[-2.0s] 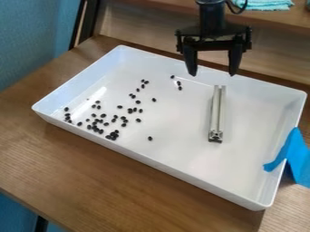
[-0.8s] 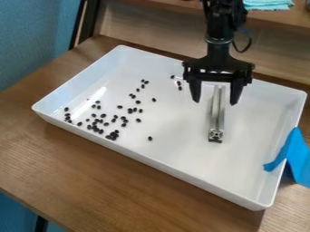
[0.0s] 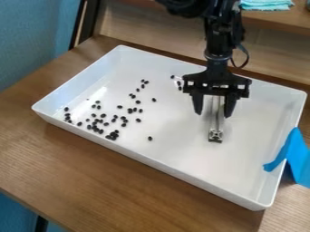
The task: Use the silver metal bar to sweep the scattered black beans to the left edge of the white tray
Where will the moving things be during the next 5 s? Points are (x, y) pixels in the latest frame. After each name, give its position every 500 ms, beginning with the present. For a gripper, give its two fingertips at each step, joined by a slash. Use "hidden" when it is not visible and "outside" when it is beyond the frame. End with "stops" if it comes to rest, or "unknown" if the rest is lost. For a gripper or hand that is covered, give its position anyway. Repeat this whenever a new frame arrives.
silver metal bar: (217, 114) (195, 112) (155, 106) (128, 102) (90, 90) (97, 80) (129, 77) (154, 92) (150, 105) (138, 111) (120, 111)
black beans: (115, 115) (115, 115) (115, 115) (107, 114) (92, 110) stops
black robot gripper: (199, 114)/(227, 117) (185, 112)/(203, 114) (144, 105)/(161, 108) (119, 100)/(134, 103) (81, 87)/(96, 90) (87, 78)/(103, 81) (119, 74)/(136, 77) (143, 89)/(160, 93) (139, 101)/(156, 105) (128, 108)/(144, 112) (110, 108)/(126, 112)

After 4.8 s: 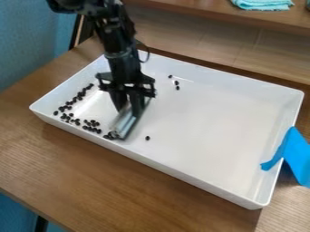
silver metal bar: (130, 115) (104, 104) (78, 93) (87, 98) (119, 114) (151, 129) (155, 131) (116, 114) (71, 102) (75, 97) (132, 92)
black beans: (90, 110) (90, 110) (90, 110) (90, 110) (90, 110) (90, 110) (90, 110) (86, 108) (74, 106) stops
black robot gripper: (121, 112)/(137, 116) (94, 101)/(110, 106) (68, 91)/(83, 95) (77, 96)/(92, 100) (110, 110)/(125, 115) (143, 125)/(159, 130) (145, 127)/(162, 132) (108, 110)/(123, 115) (62, 99)/(77, 106) (66, 92)/(81, 98) (122, 88)/(138, 93)

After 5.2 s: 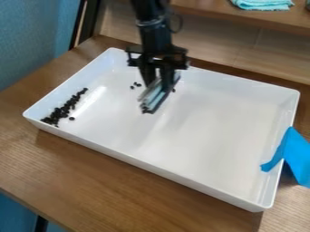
silver metal bar: (160, 91) (193, 104) (183, 99) (175, 93) (163, 85) (146, 83) (123, 80) (98, 69) (84, 67) (112, 77) (156, 102)
black beans: (72, 106) (72, 106) (72, 106) (77, 101) (83, 93) (81, 94) (75, 98) (72, 98) (68, 101) stops
white tray: (171, 125) (171, 125) (171, 125) (175, 121) (179, 116) (178, 117) (175, 120) (173, 120) (171, 122) stops
black robot gripper: (150, 87)/(166, 91) (184, 101)/(201, 103) (174, 97)/(190, 99) (166, 91)/(182, 94) (154, 83)/(169, 85) (136, 81)/(151, 84) (114, 77)/(128, 80) (88, 65)/(103, 69) (76, 64)/(90, 68) (102, 74)/(118, 78) (145, 96)/(165, 100)

